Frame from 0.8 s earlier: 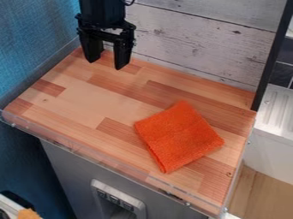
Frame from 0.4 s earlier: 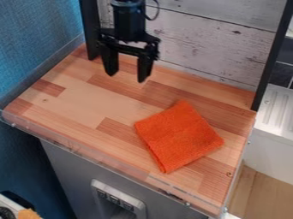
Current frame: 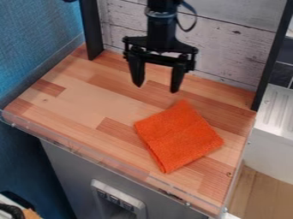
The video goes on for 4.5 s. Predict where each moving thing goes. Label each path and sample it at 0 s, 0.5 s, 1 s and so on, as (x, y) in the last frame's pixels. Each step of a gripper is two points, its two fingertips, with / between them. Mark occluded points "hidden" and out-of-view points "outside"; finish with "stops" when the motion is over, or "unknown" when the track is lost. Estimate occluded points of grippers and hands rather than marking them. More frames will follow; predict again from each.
orange folded cloth: (178, 136) (178, 136) (178, 136) (178, 136) (178, 136) (178, 136) (174, 134) (152, 118) (137, 107) (131, 105)
black robot gripper: (139, 86)/(173, 92) (164, 96)/(197, 101) (190, 104)/(210, 105) (193, 119)/(202, 119) (187, 133)/(193, 133) (188, 140)/(193, 140) (180, 140)/(186, 140) (157, 121)/(162, 121) (140, 109)/(145, 110) (134, 109)/(139, 110)

